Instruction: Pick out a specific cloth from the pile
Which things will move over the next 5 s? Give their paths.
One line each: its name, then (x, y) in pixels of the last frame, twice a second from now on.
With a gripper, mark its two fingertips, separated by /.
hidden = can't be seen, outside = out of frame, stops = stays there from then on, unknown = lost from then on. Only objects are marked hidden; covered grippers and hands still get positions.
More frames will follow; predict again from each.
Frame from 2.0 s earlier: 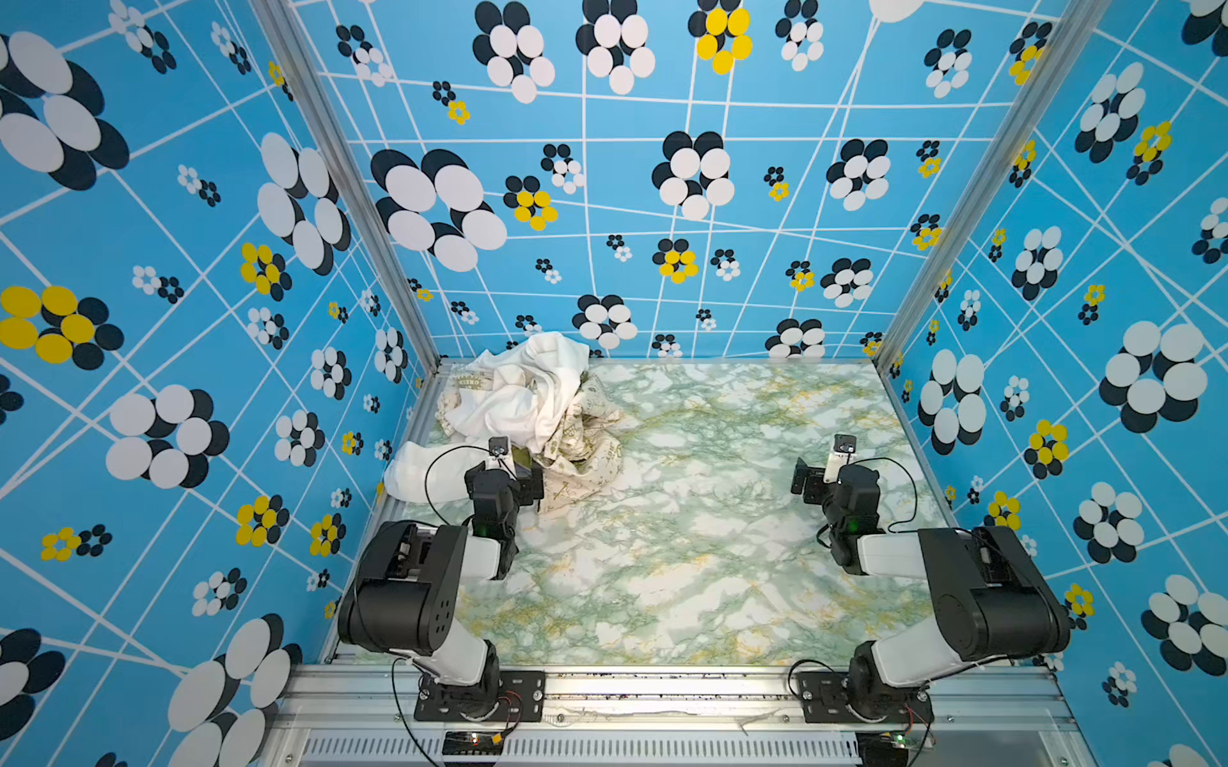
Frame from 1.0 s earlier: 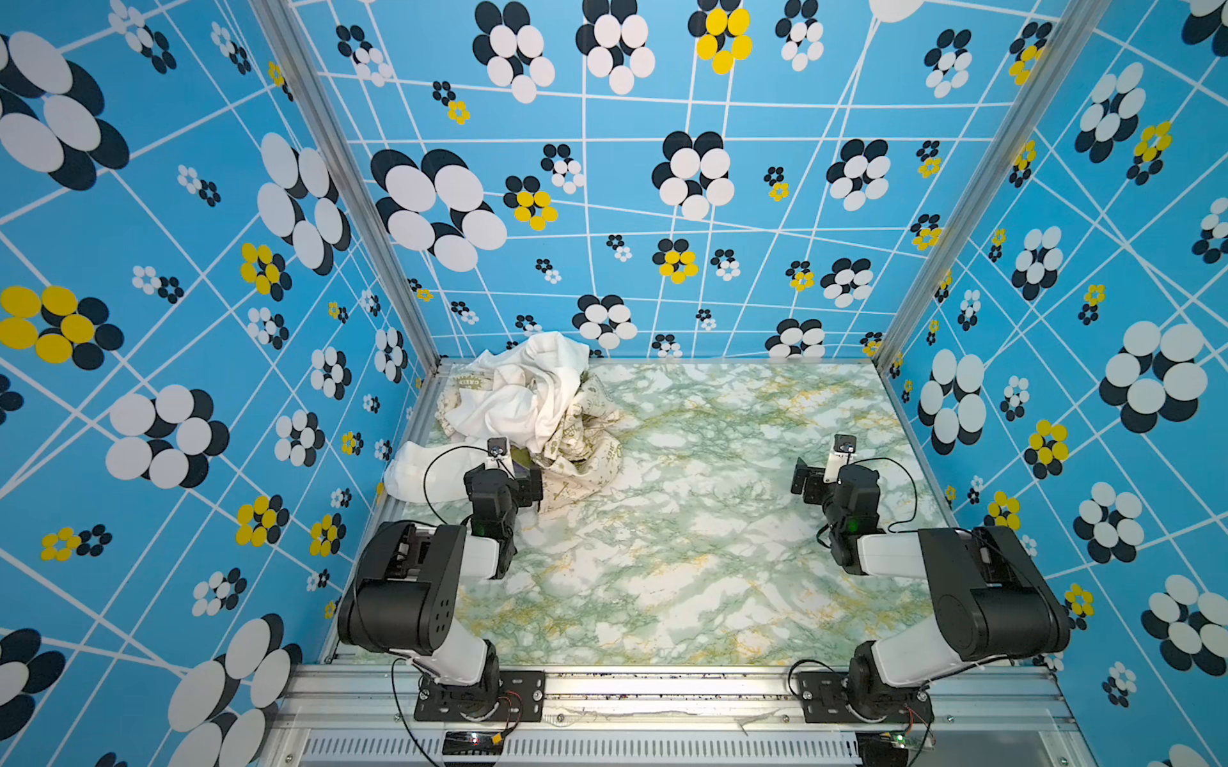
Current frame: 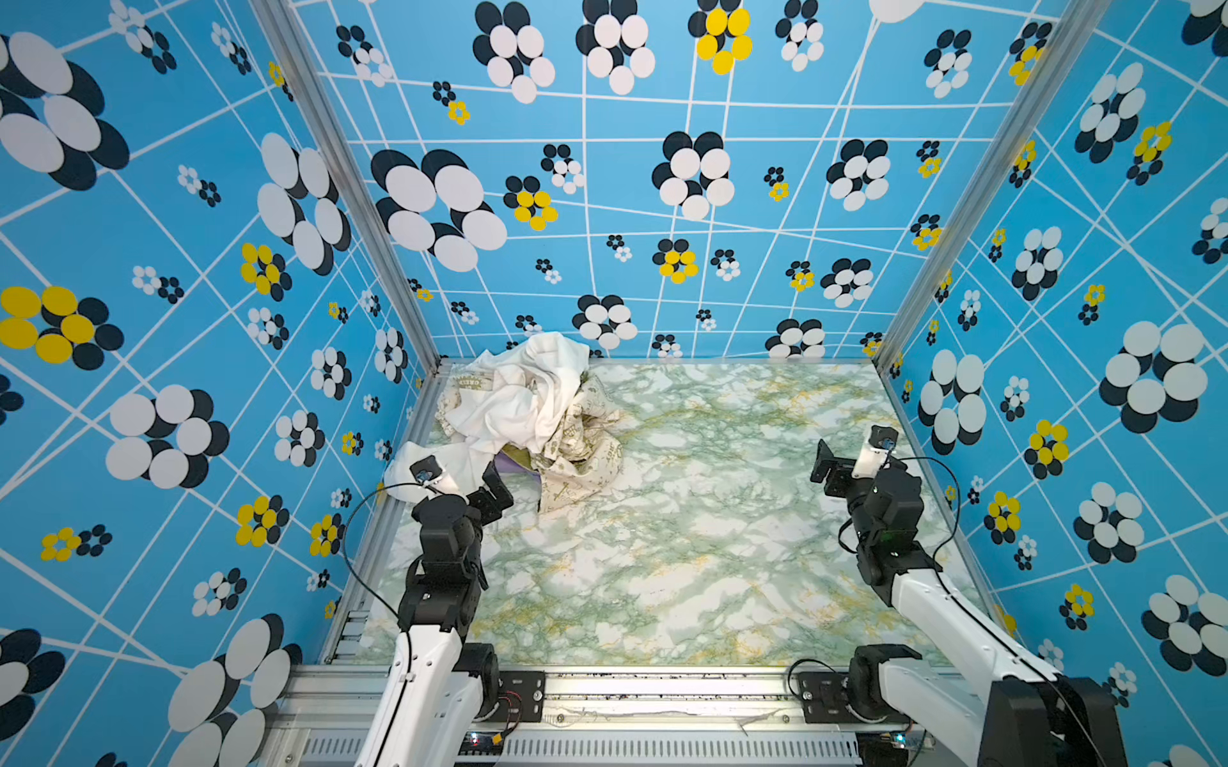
purple cloth: (509, 460) (509, 460) (509, 460) (509, 460) (509, 460) hidden (507, 456) (487, 412) (467, 395) (493, 347) (634, 330)
olive green cloth: (520, 454) (520, 454) (520, 454) (520, 454) (520, 454) (520, 454) (523, 451) (524, 412) (486, 466) (482, 487) (482, 487)
white cloth: (503, 405) (503, 405) (503, 405) (503, 405) (503, 405) (503, 405) (504, 397) (514, 382) (527, 387) stops
left gripper: (491, 462)/(487, 477) (493, 487)/(483, 502) (507, 481)/(497, 518) (516, 474)/(506, 510) (523, 470)/(513, 500) (527, 470)/(520, 488) (518, 442)/(516, 454) (499, 391)/(497, 401) (466, 317)/(468, 325) (482, 253)/(483, 261) (637, 224)/(635, 232)

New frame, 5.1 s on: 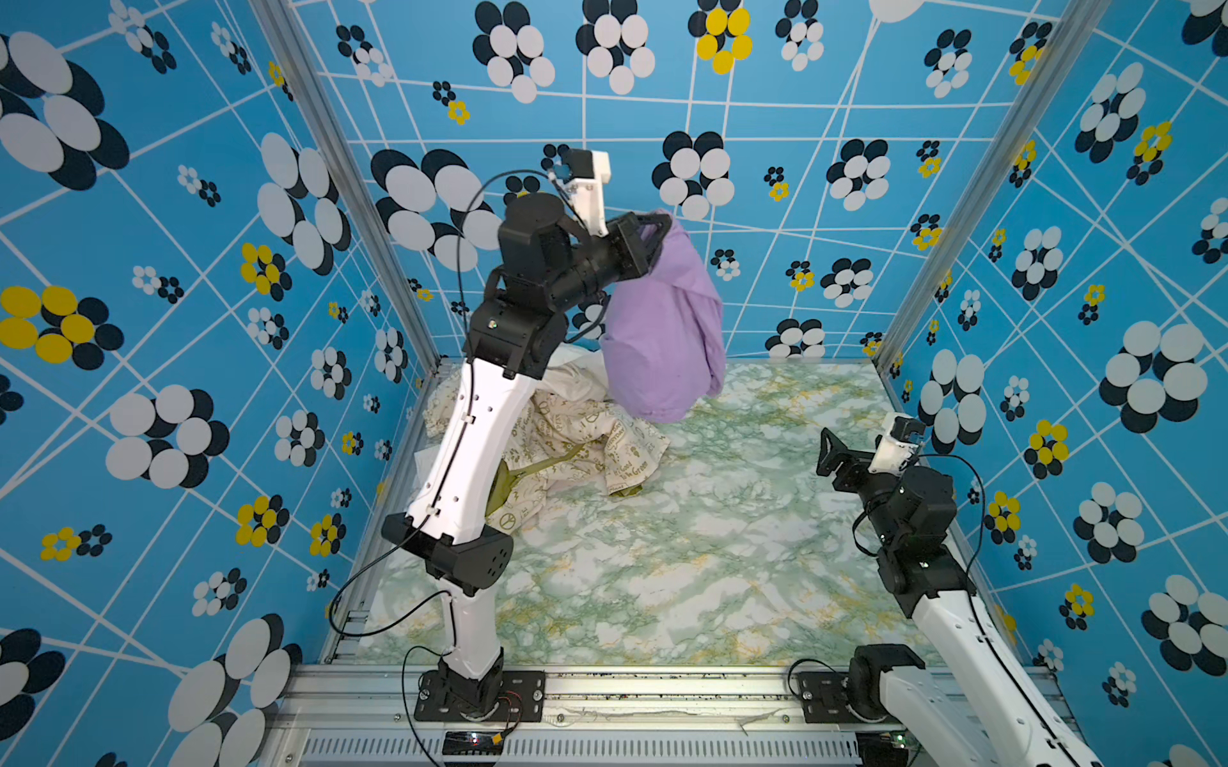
purple cloth: (662, 326) (711, 395) (741, 437) (741, 437) (741, 437) (739, 438) (772, 392) (808, 396) (817, 421) stops
left gripper: (668, 219)/(666, 226) (713, 329)/(709, 349) (707, 422)/(699, 451) (660, 459)/(649, 489) (646, 468)/(636, 497) (635, 474)/(625, 502) (631, 476)/(622, 504) (630, 473)/(621, 502) (627, 470)/(618, 499) (624, 468)/(616, 497) (606, 464)/(601, 493)
right gripper: (825, 428)/(819, 466) (826, 431)/(822, 468) (802, 431)/(802, 464) (749, 431)/(755, 460) (704, 438)/(713, 468) (707, 440)/(713, 457) (775, 357)/(776, 367) (827, 347)/(826, 361) (823, 386)/(821, 404) (804, 399)/(800, 420) (796, 424)/(794, 447)

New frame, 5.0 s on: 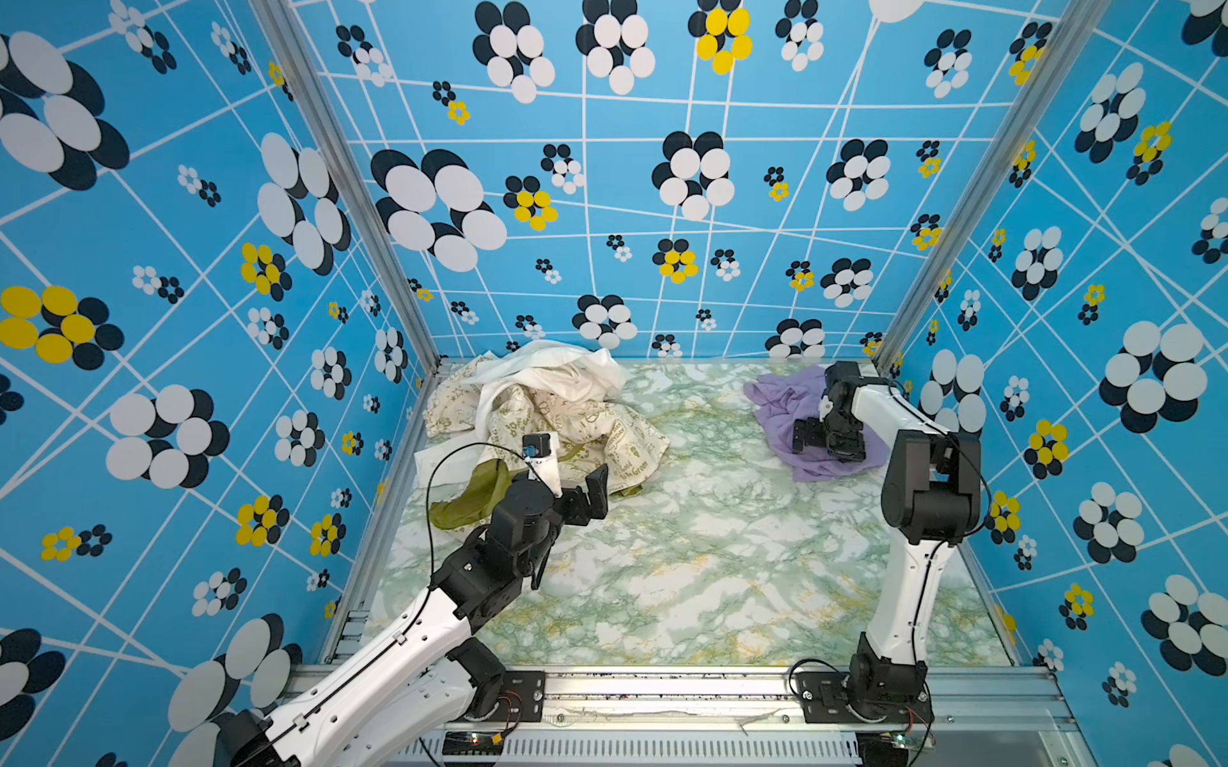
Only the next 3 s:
left gripper: (606, 464)/(601, 493) (542, 449)/(543, 476) (516, 448)/(520, 470) (519, 448)/(523, 470) (525, 454)/(528, 475) stops
right gripper: (796, 424)/(794, 447) (814, 398)/(810, 421) (830, 408)/(824, 432) (817, 451)/(812, 474) (803, 464)/(800, 487) stops

